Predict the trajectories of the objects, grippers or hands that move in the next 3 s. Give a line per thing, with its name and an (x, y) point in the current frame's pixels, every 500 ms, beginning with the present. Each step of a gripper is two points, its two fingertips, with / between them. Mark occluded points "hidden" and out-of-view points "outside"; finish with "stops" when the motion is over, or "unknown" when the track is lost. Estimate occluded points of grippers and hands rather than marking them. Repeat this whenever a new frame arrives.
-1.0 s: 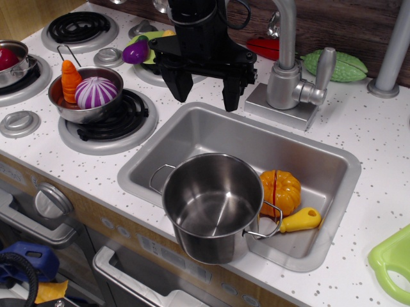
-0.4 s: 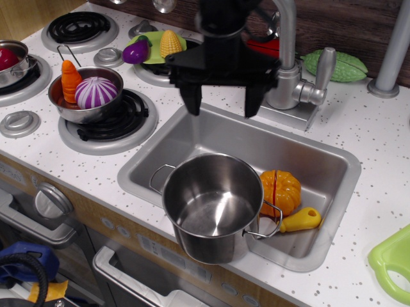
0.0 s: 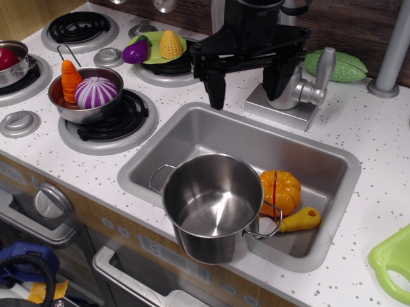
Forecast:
tall steel pot: (213, 207) (213, 207) (213, 207) (211, 209) (193, 183) (175, 120) (183, 116)
black robot gripper: (217, 109)/(273, 100) (226, 157)/(279, 139) (229, 184)/(280, 161) (229, 202)/(267, 186) (225, 180)/(243, 177) (204, 124)/(218, 133) (206, 123)/(219, 133)

